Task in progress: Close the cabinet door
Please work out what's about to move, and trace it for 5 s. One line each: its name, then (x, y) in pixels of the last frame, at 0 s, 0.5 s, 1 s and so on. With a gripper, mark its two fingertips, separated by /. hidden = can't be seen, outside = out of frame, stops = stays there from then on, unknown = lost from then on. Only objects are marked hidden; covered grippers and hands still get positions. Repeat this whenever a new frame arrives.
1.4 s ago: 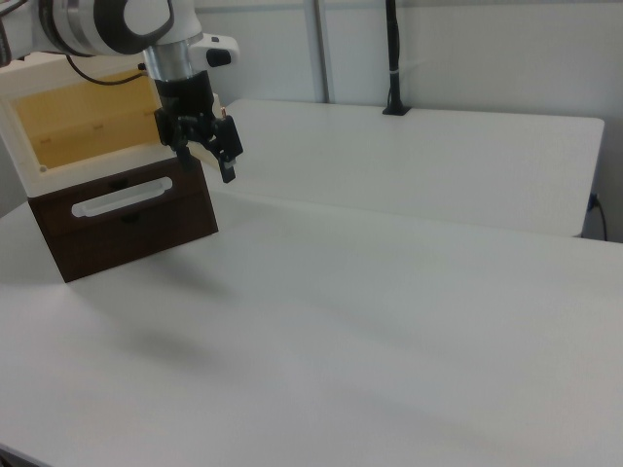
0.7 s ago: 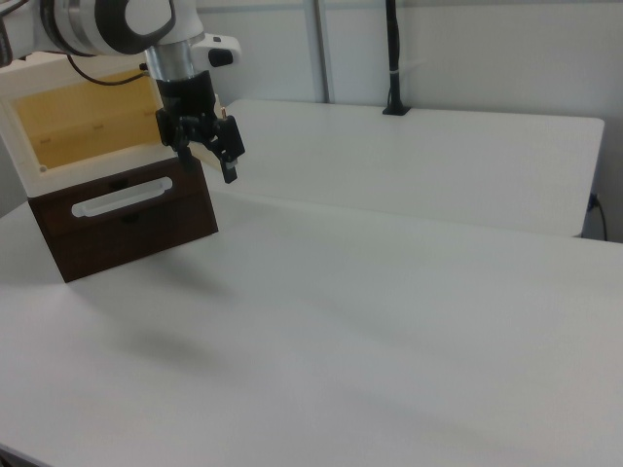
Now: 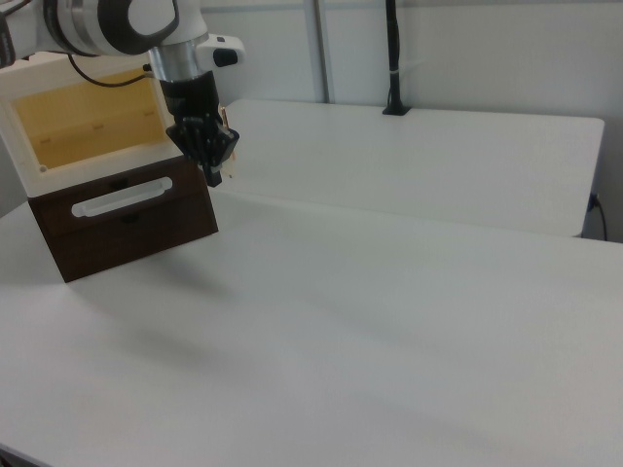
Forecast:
cream cabinet door with orange handle: (192, 120) (192, 120) (192, 120) (192, 120) (162, 124) (130, 129) (109, 130) (103, 126) (97, 123) stops
gripper: (218, 181)/(218, 181) (239, 142)/(238, 142) (241, 74)/(241, 74) (218, 79)/(217, 79) (189, 92)/(188, 92) (161, 104)/(161, 104) (85, 101)/(84, 100) (119, 115)/(118, 114) (204, 158)/(203, 158) (222, 179)/(216, 178) (237, 181)/(201, 175)

